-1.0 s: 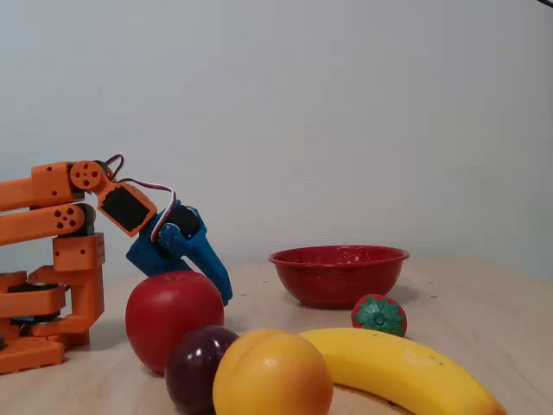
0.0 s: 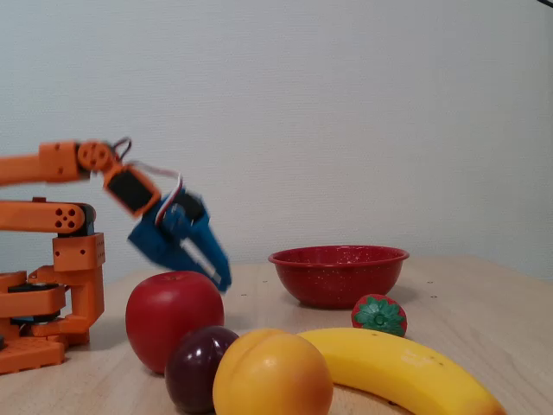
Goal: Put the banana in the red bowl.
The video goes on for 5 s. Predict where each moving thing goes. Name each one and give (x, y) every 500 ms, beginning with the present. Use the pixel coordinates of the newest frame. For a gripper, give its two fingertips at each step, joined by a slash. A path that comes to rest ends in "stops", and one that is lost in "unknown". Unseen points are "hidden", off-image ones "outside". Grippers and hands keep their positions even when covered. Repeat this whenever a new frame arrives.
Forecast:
yellow banana: (385, 369) (385, 369) (385, 369) (385, 369) (385, 370) (385, 370) (379, 306) (372, 243) (365, 179) (329, 159) (340, 192)
dark purple plum: (207, 370) (207, 370) (207, 370) (207, 370) (207, 370) (207, 370) (178, 380) (149, 389) (120, 399) (114, 404) (116, 403)
blue robot gripper: (221, 291)/(227, 288) (250, 242)/(257, 235) (321, 244)/(333, 239) (320, 316)/(399, 281) (332, 364)/(418, 320) (348, 405)/(424, 358) (354, 339)/(420, 293) (360, 273)/(416, 228) (365, 207)/(412, 163) (332, 180)/(360, 148) (326, 212)/(355, 187)

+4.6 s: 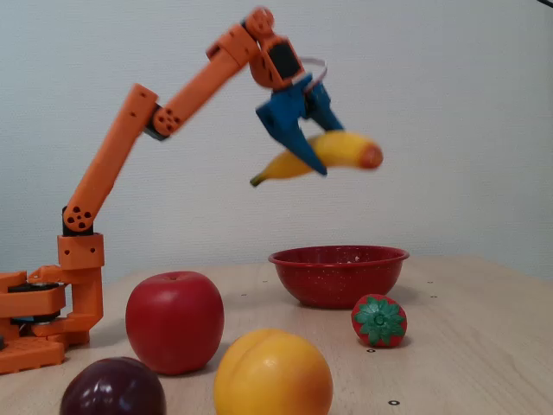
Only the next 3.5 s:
yellow banana: (321, 155) (344, 201) (367, 248) (362, 248) stops
blue robot gripper: (325, 175)/(349, 145) (326, 221)/(357, 197) (327, 268)/(365, 249) (317, 206)/(335, 195) (292, 192)/(298, 186) (243, 248)/(249, 243) (213, 289)/(219, 285) (212, 303)/(219, 299)

